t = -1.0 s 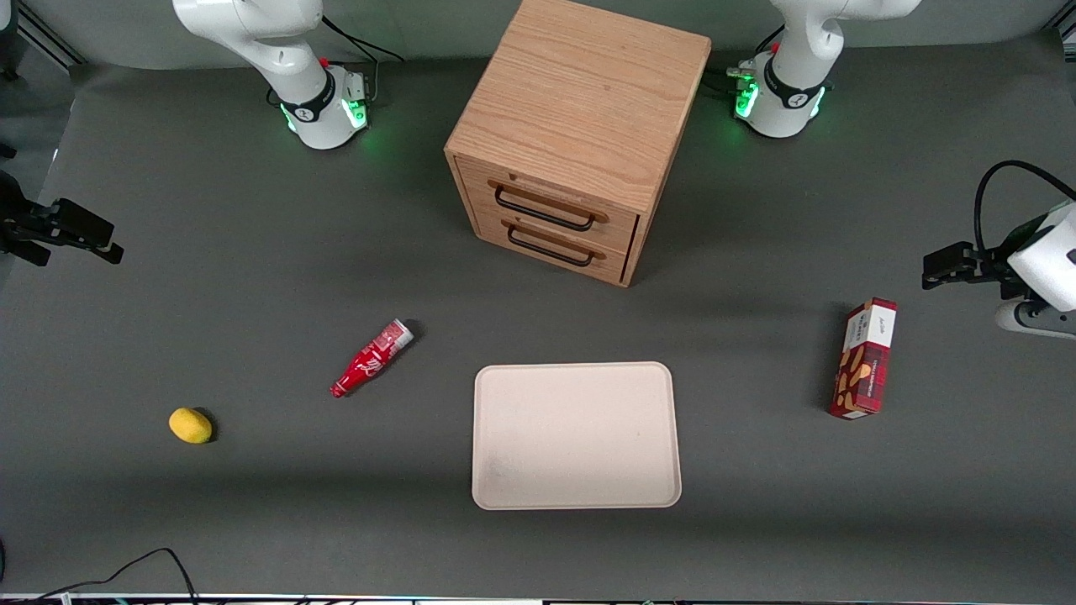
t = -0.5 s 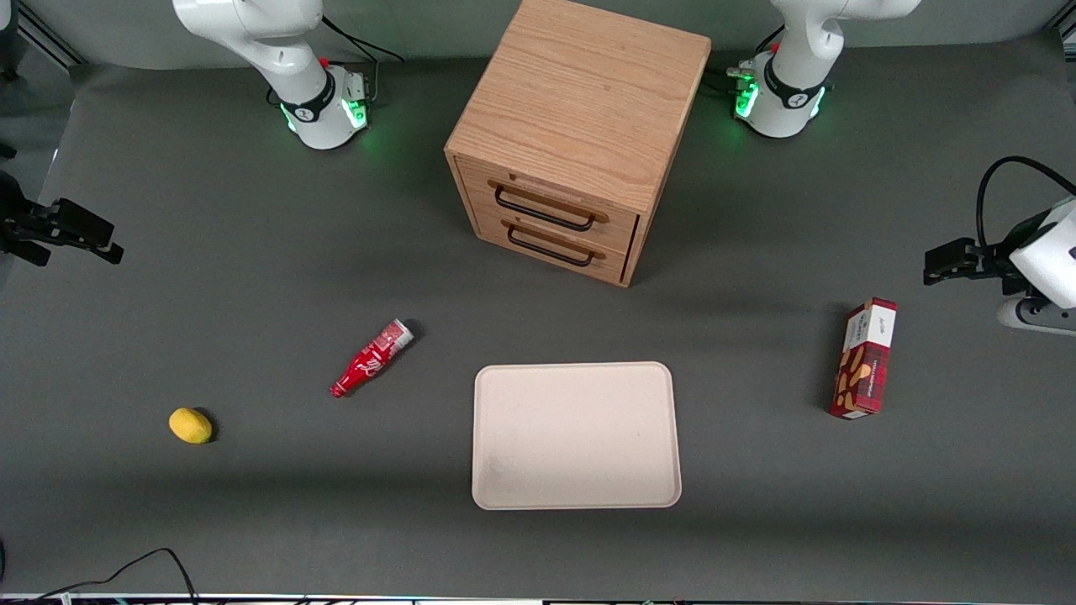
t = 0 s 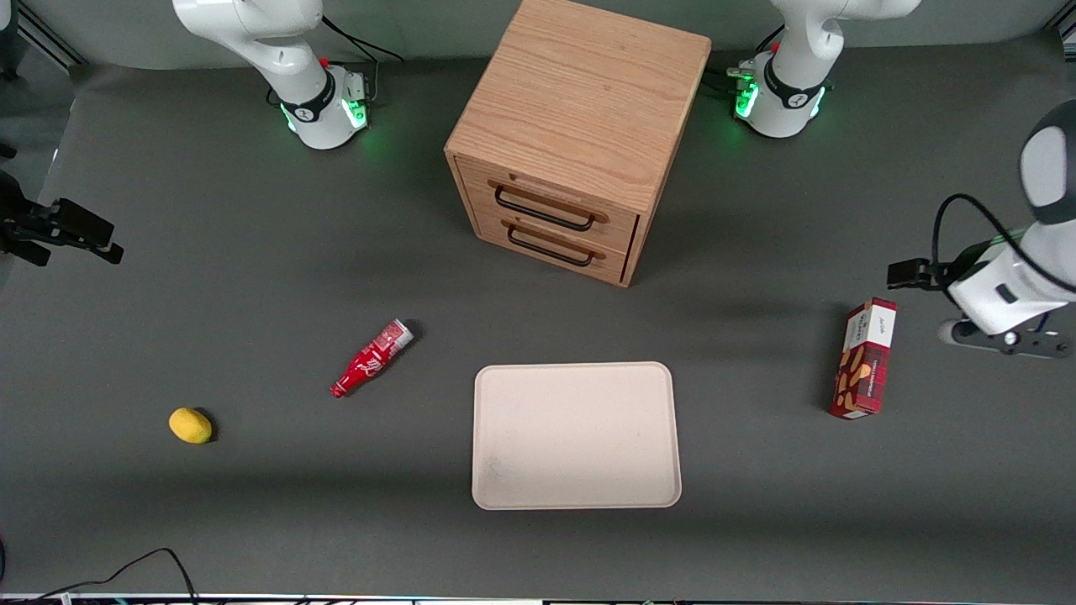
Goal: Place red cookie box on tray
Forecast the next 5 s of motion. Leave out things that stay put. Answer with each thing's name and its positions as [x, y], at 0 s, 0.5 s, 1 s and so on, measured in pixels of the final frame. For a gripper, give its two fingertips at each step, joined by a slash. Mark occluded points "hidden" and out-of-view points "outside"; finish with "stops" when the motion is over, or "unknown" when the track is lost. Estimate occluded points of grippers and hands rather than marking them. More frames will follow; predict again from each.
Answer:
red cookie box: [864, 358] [864, 358] [864, 358] [864, 358] [864, 358] [864, 358] [865, 358] [868, 357] [893, 340] [863, 338] [780, 356]
gripper: [894, 282]/[958, 291] [867, 300]/[925, 309] [850, 319]/[903, 331] [852, 332]/[903, 345] [849, 342]/[900, 355] [847, 344]/[897, 355] [860, 348]/[889, 355] [864, 349]/[884, 354] [881, 330]/[902, 336] [932, 306]/[958, 313] [835, 315]/[862, 319]

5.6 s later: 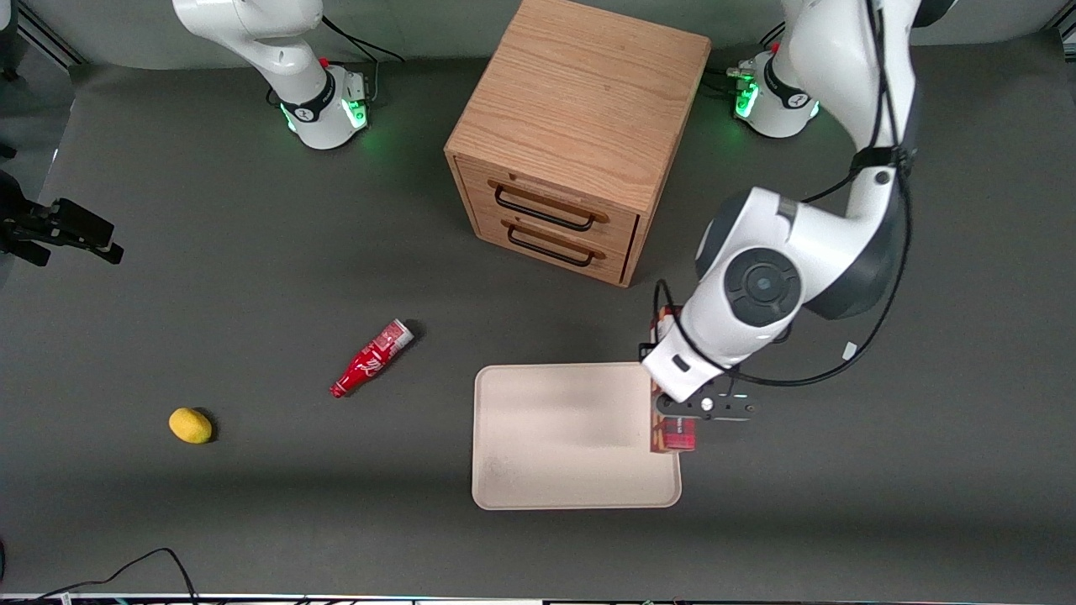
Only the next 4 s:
red cookie box: [672, 380] [663, 398] [654, 416] [646, 432] stops
gripper: [663, 369]/[686, 370] [633, 406]/[655, 406] [634, 419]/[654, 419] [636, 422]/[656, 423] [622, 421]/[671, 424] [628, 418]/[679, 420] [713, 385]/[777, 392] [860, 326]/[930, 334] [911, 248]/[980, 255]

